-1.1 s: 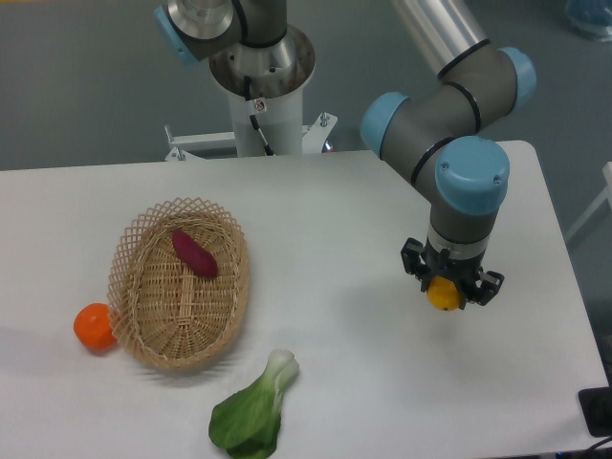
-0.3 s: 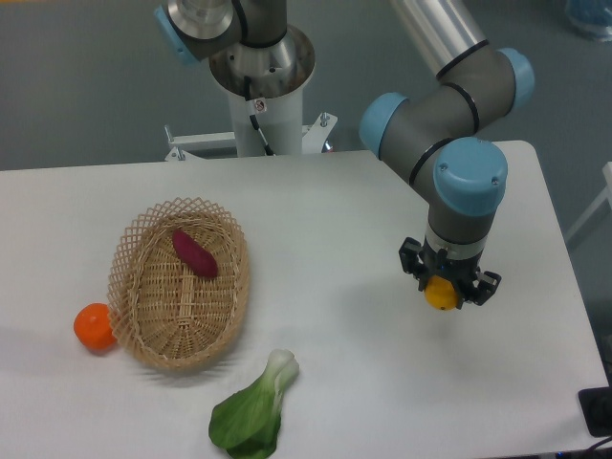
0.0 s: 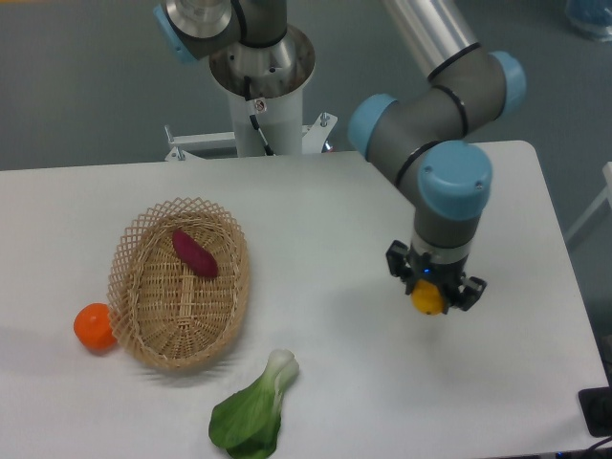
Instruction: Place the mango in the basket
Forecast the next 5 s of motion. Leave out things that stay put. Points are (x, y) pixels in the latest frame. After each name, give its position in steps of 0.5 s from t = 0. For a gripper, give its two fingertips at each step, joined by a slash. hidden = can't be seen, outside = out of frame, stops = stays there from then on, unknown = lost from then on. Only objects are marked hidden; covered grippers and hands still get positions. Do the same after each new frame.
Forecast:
yellow mango: (429, 292) (348, 297) (258, 296) (201, 307) (185, 312) (192, 318) stops
gripper: (448, 301)/(420, 288) (358, 324)/(333, 305) (252, 327)/(233, 305) (189, 340)/(174, 316) (171, 343)/(154, 312) (160, 345)/(131, 307) (254, 357)/(213, 326) (336, 361)/(285, 334) (404, 346)/(356, 317) (370, 306)/(327, 273) (415, 320)/(370, 286)

